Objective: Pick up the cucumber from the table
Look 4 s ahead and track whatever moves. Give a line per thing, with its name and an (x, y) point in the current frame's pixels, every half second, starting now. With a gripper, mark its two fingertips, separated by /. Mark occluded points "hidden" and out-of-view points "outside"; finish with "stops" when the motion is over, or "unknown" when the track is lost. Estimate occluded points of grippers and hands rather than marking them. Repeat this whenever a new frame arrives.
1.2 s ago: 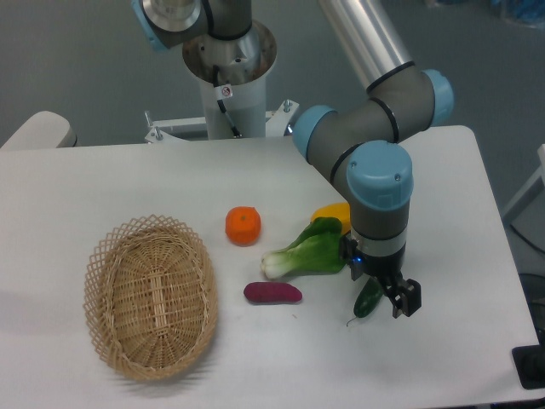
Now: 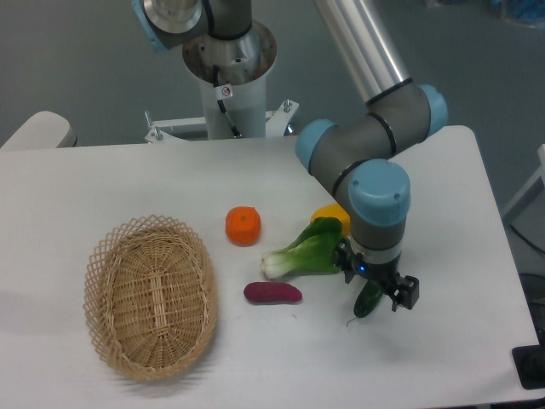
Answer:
dark green cucumber: (378, 287) (378, 287) (378, 287) (378, 287) (379, 287) (382, 289) (343, 285) (283, 277) (233, 269)
gripper: (392, 305)/(349, 280) (405, 309)/(363, 285) (397, 307)/(357, 283) (392, 306)/(352, 283) (384, 304)/(361, 289) (382, 301)/(372, 295) (363, 301)/(353, 294) (275, 295)/(264, 288) (222, 290)/(211, 283)

